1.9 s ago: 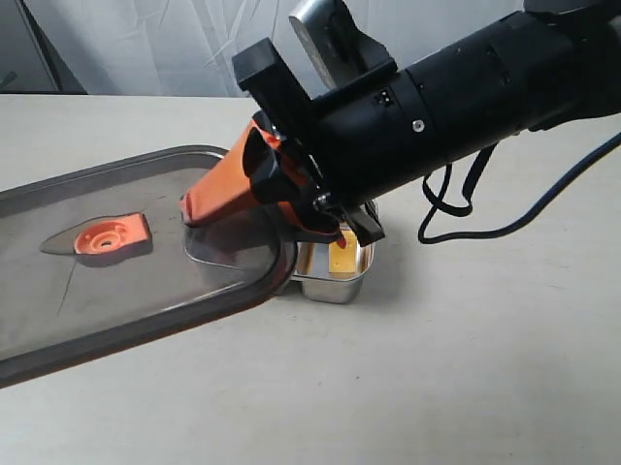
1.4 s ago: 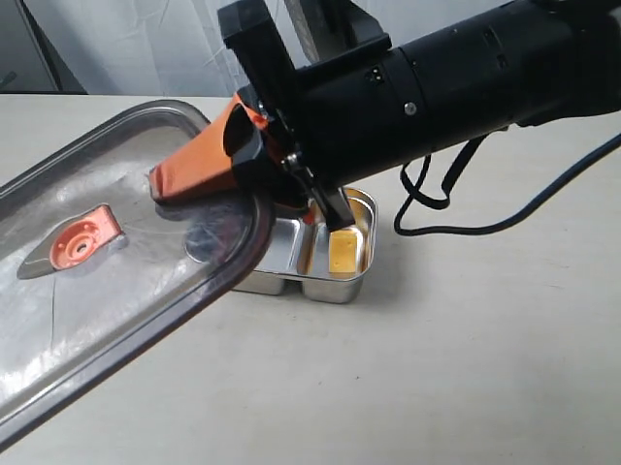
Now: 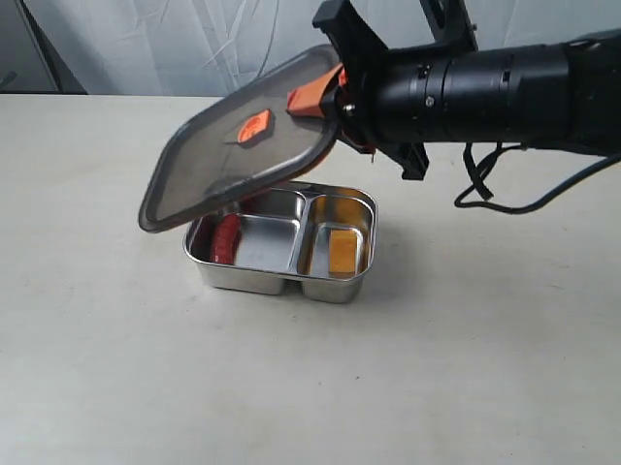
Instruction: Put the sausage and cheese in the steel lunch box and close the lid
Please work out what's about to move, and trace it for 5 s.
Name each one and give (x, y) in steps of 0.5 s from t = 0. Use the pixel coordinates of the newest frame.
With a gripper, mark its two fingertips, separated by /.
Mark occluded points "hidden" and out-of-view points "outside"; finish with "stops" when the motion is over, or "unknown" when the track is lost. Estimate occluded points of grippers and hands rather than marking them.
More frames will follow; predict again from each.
dark transparent lid with orange valve: (244, 139) (254, 154) (263, 140) (285, 137) (281, 140) (265, 123) (261, 123) (259, 112) (294, 89) (236, 105) (271, 176)
robot's left gripper: outside outside/(24, 219) (122, 187)/(144, 241) (130, 163)/(156, 216) (123, 149)/(157, 199) stops
robot's right gripper: (289, 102)/(298, 114) (312, 131)/(321, 142) (317, 92)/(324, 105) (328, 108)/(336, 119) (310, 108)/(321, 114) (288, 88)/(299, 94) (310, 93)/(321, 101) (263, 94)/(275, 94) (316, 73)/(330, 77) (291, 92)/(297, 102) (322, 164)/(326, 173)

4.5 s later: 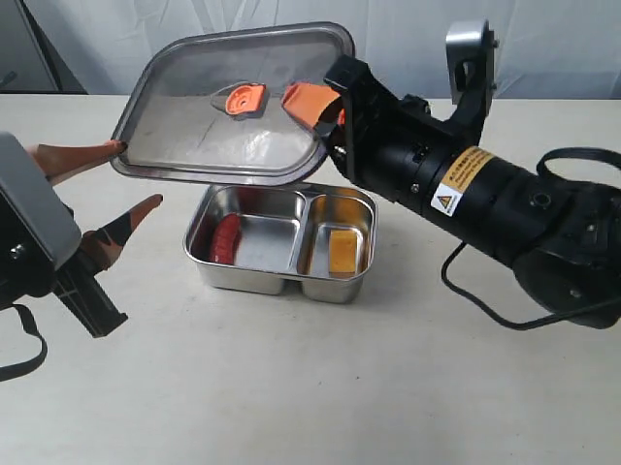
dark transparent lid with orange valve: (236, 105) (271, 176) (271, 206) (273, 211) (273, 214) (272, 215) (271, 216) (271, 214) (273, 199) (271, 197) (268, 203)
robot's right gripper: (291, 92)/(297, 102) (322, 164)/(326, 173) (325, 197)/(329, 206) (331, 205)/(338, 213) (338, 215)/(349, 224) (350, 219)/(365, 229) (342, 226)/(353, 242) (327, 222)/(335, 236) (316, 179)/(321, 189) (317, 184)/(321, 193) (311, 189)/(315, 198)

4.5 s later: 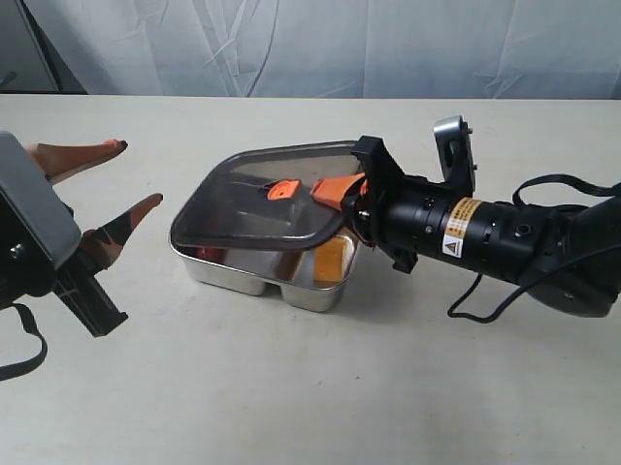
dark transparent lid with orange valve: (271, 197) (268, 203) (264, 210) (262, 215) (262, 215) (262, 215) (262, 215) (263, 217) (265, 220) (267, 226) (275, 246)
robot's left gripper: (123, 148)/(157, 198) (123, 148)/(157, 198) (122, 145)/(157, 195) (121, 143)/(157, 193) (114, 125)/(153, 175) (90, 75)/(138, 129) (136, 104)/(177, 133) (155, 146)/(190, 166) (207, 185)/(229, 229) (242, 222)/(246, 234) (245, 226)/(249, 237)
robot's right gripper: (317, 184)/(321, 193) (311, 189)/(315, 198) (308, 199)/(312, 209) (314, 217)/(320, 226) (314, 218)/(320, 227) (314, 218)/(320, 227) (314, 218)/(320, 227) (314, 218)/(320, 227) (313, 217)/(319, 225) (314, 233)/(321, 243) (319, 242)/(351, 262)

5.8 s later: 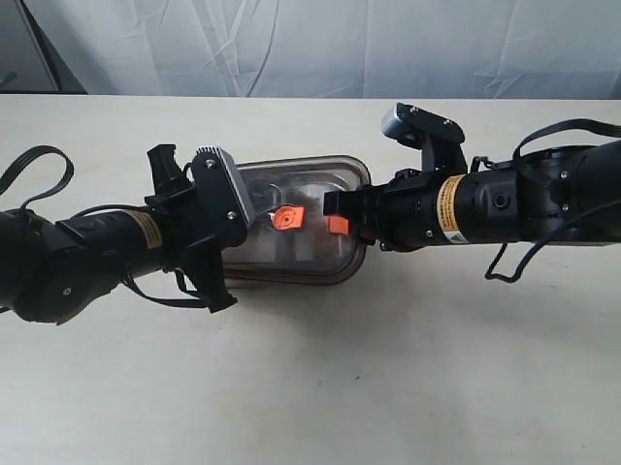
dark transparent lid with orange valve: (275, 221) (268, 212) (265, 211) (263, 219) stops
robot's left gripper: (244, 216)/(248, 226) (243, 217)/(247, 227) (243, 216)/(248, 226) (242, 231)/(246, 241) (242, 182)/(247, 193) (231, 160)/(237, 170) (201, 203)/(201, 203) (100, 265)/(101, 265) (120, 281)/(120, 281) (179, 279)/(179, 279) (186, 273)/(186, 273)
robot's right gripper: (327, 220)/(351, 224) (323, 206)/(347, 209) (326, 196)/(350, 197) (367, 192)/(367, 192) (354, 187)/(354, 187) (359, 163)/(359, 163) (295, 203)/(295, 203) (288, 213)/(288, 213) (257, 237)/(257, 237) (264, 231)/(264, 231) (266, 238)/(266, 238)

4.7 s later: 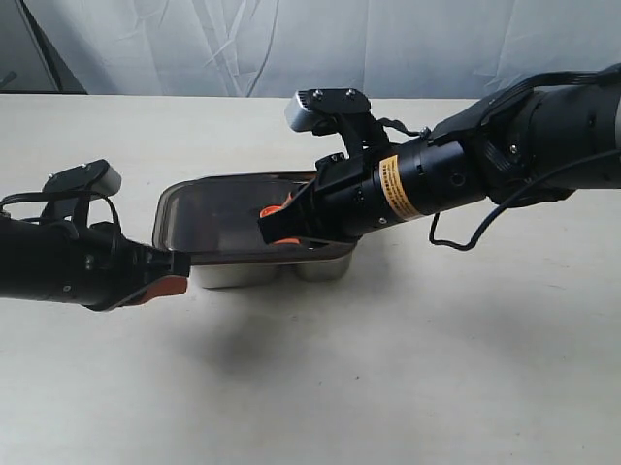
robot's left gripper: (186, 282)/(187, 281) (188, 264)/(189, 264) (185, 271)/(186, 271) (166, 322)/(167, 322) (147, 207)/(147, 207) (171, 254)/(171, 254) (183, 241)/(184, 241) (179, 201)/(179, 201) (144, 217)/(145, 217) (134, 222)/(135, 222) (137, 230)/(138, 230)
robot's right gripper: (264, 231)/(264, 231) (270, 258)/(270, 258) (267, 275)/(267, 275) (262, 256)/(262, 256) (285, 229)/(285, 229) (288, 251)/(288, 251) (291, 249)/(291, 249) (295, 237)/(295, 237) (269, 249)/(269, 249) (180, 265)/(180, 265) (180, 268)/(180, 268)

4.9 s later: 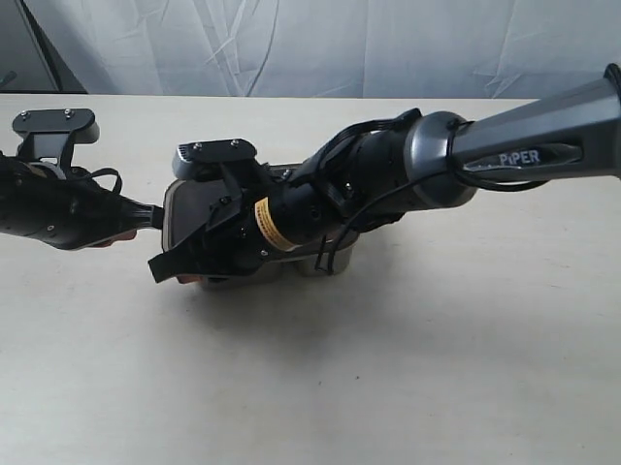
robot's left gripper: (137, 230)/(138, 230) (138, 231)/(138, 231) (138, 228)/(139, 228) (135, 215)/(135, 215) (189, 166)/(189, 166) (204, 213)/(204, 213) (209, 219)/(209, 219) (195, 149)/(196, 149) (201, 180)/(201, 180) (185, 127)/(185, 127) outside
robot's right gripper: (176, 272)/(177, 272) (183, 269)/(183, 269) (169, 276)/(169, 276) (161, 228)/(161, 228) (278, 185)/(278, 185) (299, 187)/(299, 187) (300, 216)/(300, 216) (292, 166)/(292, 166) (282, 184)/(283, 184) (278, 156)/(278, 156) (356, 182)/(356, 182)

